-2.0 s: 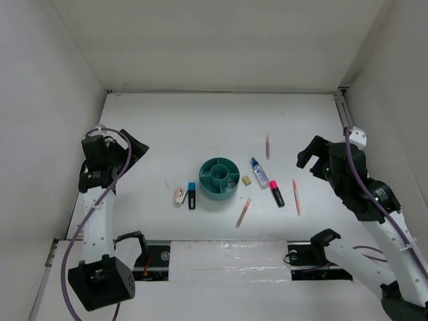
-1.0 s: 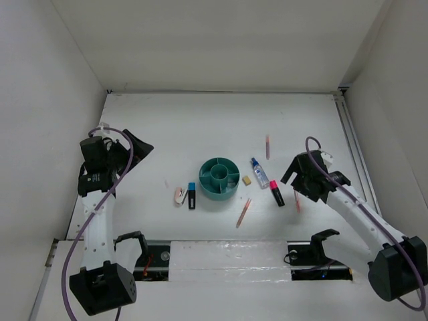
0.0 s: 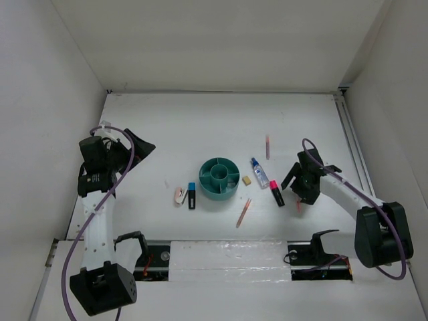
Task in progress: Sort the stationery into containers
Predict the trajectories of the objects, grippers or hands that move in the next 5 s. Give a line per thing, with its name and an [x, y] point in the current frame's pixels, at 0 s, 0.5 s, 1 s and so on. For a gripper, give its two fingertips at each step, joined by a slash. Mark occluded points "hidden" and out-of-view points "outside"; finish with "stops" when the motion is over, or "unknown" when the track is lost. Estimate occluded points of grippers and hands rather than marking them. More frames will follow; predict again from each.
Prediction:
red pen: [296, 197] [296, 197] [298, 196] [292, 181] [270, 162] [264, 157] [266, 162] [266, 168] [267, 169] [267, 171] [266, 173]
robot's left gripper: [137, 159]/[153, 146] [137, 159]/[154, 146] [138, 158]/[155, 146] [138, 159]/[155, 146] [138, 155]/[157, 142] [157, 171]/[179, 159] [155, 184]/[171, 174] [159, 188]/[169, 182] [161, 187]/[168, 183] [165, 183]/[166, 183] [165, 180]/[166, 179]
robot's right gripper: [284, 189]/[301, 200] [286, 194]/[301, 203] [294, 201]/[296, 202] [290, 186]/[290, 186] [269, 164]/[269, 164] [260, 163]/[260, 163] [266, 168]/[266, 168] [266, 173]/[266, 173] [268, 174]/[268, 174] [270, 175]/[270, 175] [266, 178]/[266, 178]

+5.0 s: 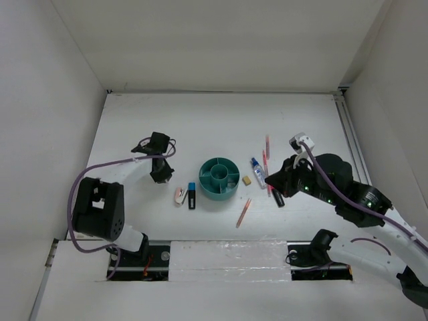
red pen: [266, 173] [239, 181] [211, 189] [199, 184] [197, 170] [195, 161] [194, 158] [194, 156] [193, 155] [193, 153] [193, 150]
clear pen cap: [167, 182] [172, 156] [177, 130] [181, 120] [186, 123] [189, 124] stops
robot's left gripper: [165, 180]/[166, 179] [163, 111]/[164, 111] [172, 116]/[173, 115] [184, 121]/[185, 121] [188, 121]/[188, 121] stops
robot's right gripper: [266, 178]/[266, 178] [243, 177]/[243, 177] [210, 192]/[210, 192] [195, 184]/[195, 184] [196, 168]/[196, 168] [195, 166]/[195, 166] [194, 162]/[194, 162] [194, 163]/[194, 163] [193, 162]/[193, 162] [194, 159]/[195, 159] [193, 155]/[193, 155]

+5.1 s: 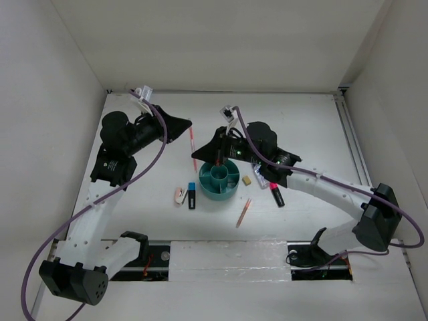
red pen: [193, 149] [193, 148] [197, 147] [196, 144] [194, 142] [194, 138] [195, 134] [205, 140] [220, 149] [223, 153] [220, 157]
clear pen cap: [190, 124] [191, 122] [195, 123] [196, 120] [197, 120] [195, 117] [193, 114] [204, 121] [219, 132] [223, 137] [219, 142]
robot's left gripper: [190, 121]/[190, 121] [191, 119]/[191, 120] [196, 120]/[197, 121] [196, 116]/[197, 116] [197, 117]/[197, 117] [196, 116]/[196, 116] [195, 118]/[198, 119] [180, 120]/[196, 122] [163, 123]/[183, 117] stops
robot's right gripper: [193, 154]/[193, 154] [193, 152]/[193, 152] [197, 152]/[197, 152] [195, 148]/[195, 148] [193, 145]/[193, 145] [196, 143]/[196, 143] [194, 141]/[194, 141] [197, 150]/[197, 150] [221, 155]/[221, 155] [222, 157]/[223, 157] [218, 163]/[219, 162]

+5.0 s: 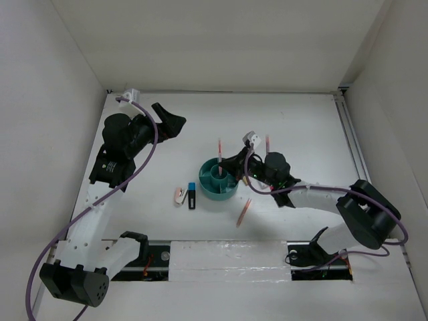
red pen: [220, 156] [218, 164] [216, 167] stops
clear pen cap: [219, 141] [215, 153] [212, 157] stops
purple pen: [267, 147] [267, 147] [267, 147] [267, 147] [268, 147] [269, 146] [268, 146] [249, 122] [233, 146] [219, 156] [217, 162]
robot's left gripper: [164, 124]/[184, 118] [165, 124]/[185, 119] [164, 124]/[184, 119] [151, 129]/[174, 118] [148, 131]/[170, 120] stops
robot's right gripper: [219, 162]/[219, 162] [216, 165]/[219, 161] [226, 155]/[237, 146] [262, 118]/[273, 120] [267, 142]/[274, 143] [270, 141]/[273, 141] [268, 141]/[270, 142] [250, 112]/[252, 112] [231, 142]/[232, 141] [217, 150]/[218, 148] [213, 156]/[214, 154]

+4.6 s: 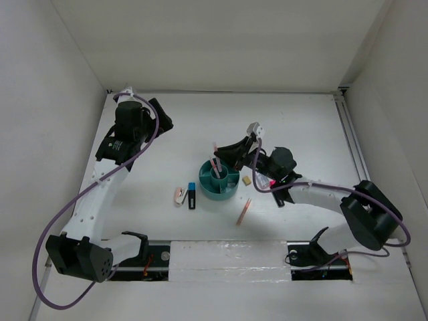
purple pen: [217, 157] [217, 163] [216, 169] stops
orange pen: [243, 213] [243, 213] [243, 213] [243, 213] [243, 213] [243, 213] [243, 213] hidden [246, 196] [241, 163] [222, 147]
robot's left gripper: [147, 131]/[169, 120] [148, 131]/[170, 119] [148, 131]/[171, 120] [141, 132]/[164, 120] [134, 130]/[158, 117] stops
robot's right gripper: [214, 152]/[215, 150] [214, 159]/[215, 157] [212, 163]/[224, 147] [233, 162]/[256, 171] [249, 193]/[269, 203] [247, 199]/[263, 206] [246, 202]/[258, 206] [251, 203]/[253, 204] [253, 181]/[255, 182] [237, 144]/[239, 143] [214, 140]/[215, 138]

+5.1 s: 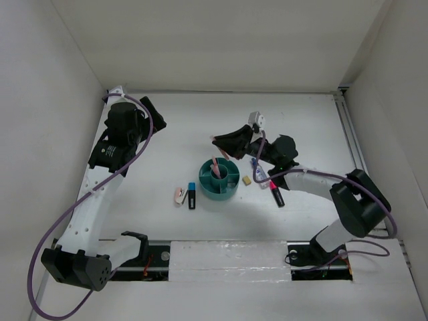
orange pen: [220, 148] [217, 157] [215, 165] [215, 170] [218, 172] stops
robot's right gripper: [213, 141]/[214, 139] [208, 152]/[209, 150] [206, 159]/[207, 157] [207, 165]/[208, 163] [210, 164]/[211, 155] [235, 154]/[252, 141] [252, 168]/[265, 164] [248, 178]/[258, 175] [243, 181]/[252, 178] [243, 181]/[250, 179] [243, 180]/[247, 179]

